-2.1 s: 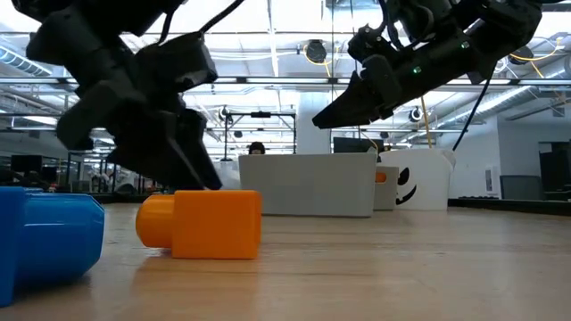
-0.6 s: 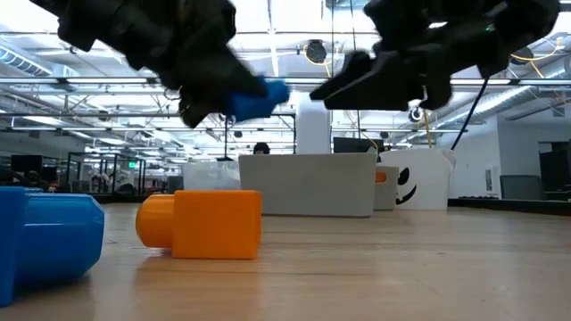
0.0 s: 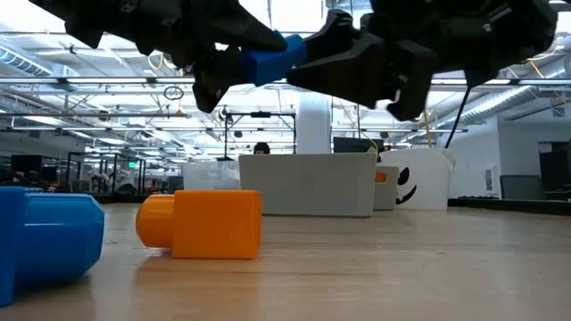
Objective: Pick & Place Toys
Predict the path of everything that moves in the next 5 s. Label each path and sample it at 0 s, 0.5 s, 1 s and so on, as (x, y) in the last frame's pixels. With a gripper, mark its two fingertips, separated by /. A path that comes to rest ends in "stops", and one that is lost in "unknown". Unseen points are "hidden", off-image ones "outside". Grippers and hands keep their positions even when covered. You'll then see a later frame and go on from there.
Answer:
small light blue block: (272, 60) (270, 65) (264, 58) (267, 64) (279, 83) (292, 102) (310, 132) (321, 153) (318, 156) stops
robot's left gripper: (282, 71)/(284, 46) (279, 77)/(281, 52) (276, 64)/(275, 36) (263, 62)/(264, 28) (262, 90)/(268, 57) (249, 38)/(254, 9) (241, 70)/(250, 46) (241, 83)/(252, 62) (221, 132)/(229, 122) (233, 153)/(234, 151) (224, 171)/(209, 177)
robot's right gripper: (284, 77)/(274, 62) (259, 77)/(255, 65) (258, 75)/(256, 68) (262, 101)/(261, 96) (264, 110)/(264, 105) (276, 117)/(276, 116) (315, 137)/(317, 138) (310, 136)/(317, 139) (307, 122)/(313, 126) (307, 121)/(312, 125) (310, 100)/(310, 108)

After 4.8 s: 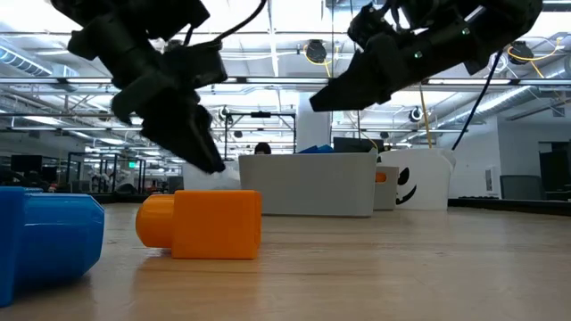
green block: hidden hidden hidden (262, 134) (280, 95) (280, 94) (281, 92) (290, 77) (304, 75) (308, 96) (300, 121)
robot's left gripper: (224, 168)/(217, 168) (224, 193)/(208, 196) (221, 213)/(211, 216) (270, 130)/(270, 129) (281, 104)/(282, 99) (281, 105)/(282, 100) (279, 107)/(281, 102) (281, 98)/(287, 82) (282, 97)/(288, 81) (264, 90)/(272, 76) (265, 88)/(274, 71)
robot's right gripper: (308, 107)/(311, 114) (311, 104)/(312, 111) (312, 104)/(312, 112) (312, 88)/(310, 99) (299, 85)/(294, 98) (277, 102)/(277, 113) (277, 104)/(277, 109) (290, 83)/(289, 89) (307, 100)/(307, 103) (312, 103)/(313, 105) (297, 137)/(302, 139)

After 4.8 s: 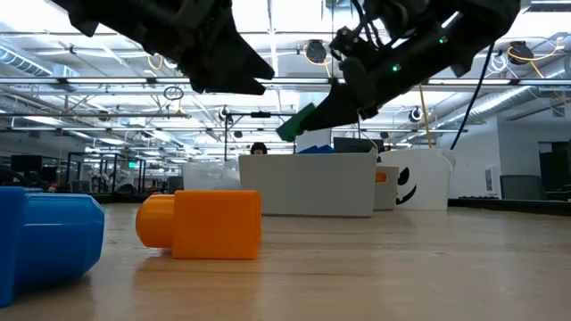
red block: hidden hidden hidden hidden hidden hidden hidden (57, 173) (177, 139) (273, 84) (289, 73)
robot's left gripper: (265, 89)/(273, 73) (265, 89)/(274, 73) (190, 14)/outside outside outside outside outside (15, 216)/(0, 218) (176, 153)/(175, 155) (269, 99)/(272, 100) (281, 92)/(285, 92)
robot's right gripper: (301, 129)/(304, 130) (294, 130)/(301, 131) (296, 119)/(301, 121) (295, 117)/(300, 119) (295, 117)/(300, 119) (295, 117)/(300, 119) (295, 117)/(300, 119) (295, 117)/(300, 119) (297, 102)/(300, 106) (294, 66)/(296, 83) (273, 54)/(278, 73)

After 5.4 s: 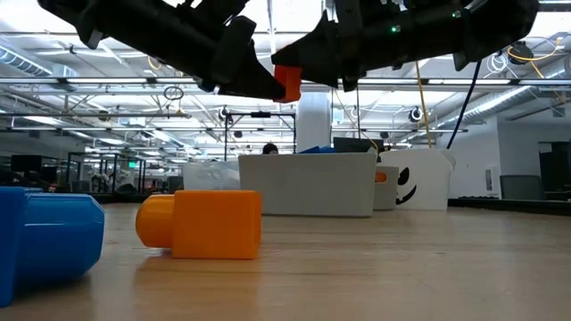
red block: (287, 75) (304, 73) (344, 113) hidden hidden hidden hidden hidden hidden hidden hidden
robot's left gripper: (281, 94)/(286, 93) (277, 95)/(290, 89) (280, 86)/(294, 77) (280, 88)/(295, 77) (292, 82)/(302, 61) (233, 139)/(234, 98) (205, 225)/(200, 229) (203, 229)/(198, 233) (275, 111)/(278, 113) (303, 85)/(307, 94) (302, 85)/(306, 94)
robot's right gripper: (273, 67)/(280, 77) (283, 66)/(287, 71) (334, 109)/(339, 109) (333, 134)/(339, 136) (326, 100)/(333, 106) (327, 93)/(333, 102) (326, 91)/(333, 101) (326, 91)/(333, 101) (323, 75)/(327, 92) (320, 67)/(319, 99) (296, 69)/(297, 103)

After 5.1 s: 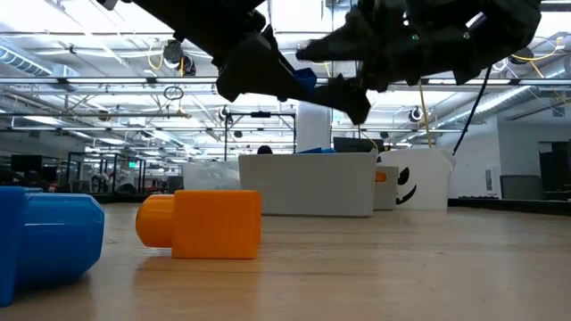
dark blue block: (297, 84) (301, 83) (318, 105) (334, 128) (344, 150) hidden hidden hidden hidden hidden hidden
blue two-stud block: (22, 243) (22, 243) (22, 243) (22, 243) (22, 243) (22, 243) (22, 243) (22, 243) (44, 242) (91, 241) (117, 243)
orange block: (202, 224) (202, 224) (202, 224) (202, 224) (202, 224) (202, 224) (202, 224) (202, 224) (209, 223) (221, 223) (223, 223)
robot's left gripper: (301, 84)/(306, 94) (304, 80)/(310, 90) (303, 72)/(315, 77) (307, 75)/(322, 66) (302, 108)/(314, 95) (288, 81)/(267, 43) (72, 85)/outside (39, 177)/outside (69, 240)/outside (125, 214)/(72, 226) (178, 187)/(162, 188)
robot's right gripper: (295, 65)/(295, 100) (295, 81)/(296, 95) (305, 79)/(305, 81) (332, 130)/(332, 130) (339, 147)/(343, 148) (338, 108)/(344, 113) (340, 99)/(344, 106) stops

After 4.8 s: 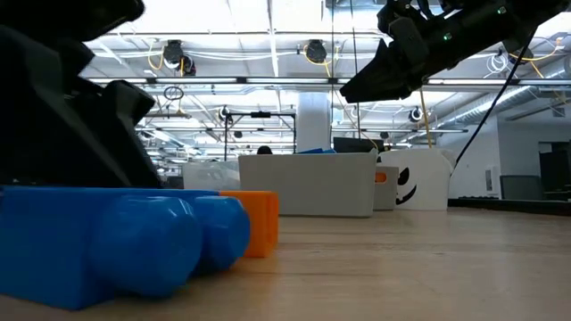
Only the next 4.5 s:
blue two-stud block: (114, 243) (117, 243) (118, 243) (125, 244) (136, 245) (59, 230) (46, 224) (51, 223) (61, 199) (113, 205)
orange block: (222, 223) (225, 223) (228, 223) (233, 224) (238, 225) stops
robot's left gripper: (158, 185)/(128, 186) (163, 198)/(158, 198) (229, 176)/(225, 174) (259, 159)/(248, 145) (180, 173)/(150, 163) (102, 170)/(102, 170) (160, 82)/(153, 68) outside outside (19, 185)/(15, 182)

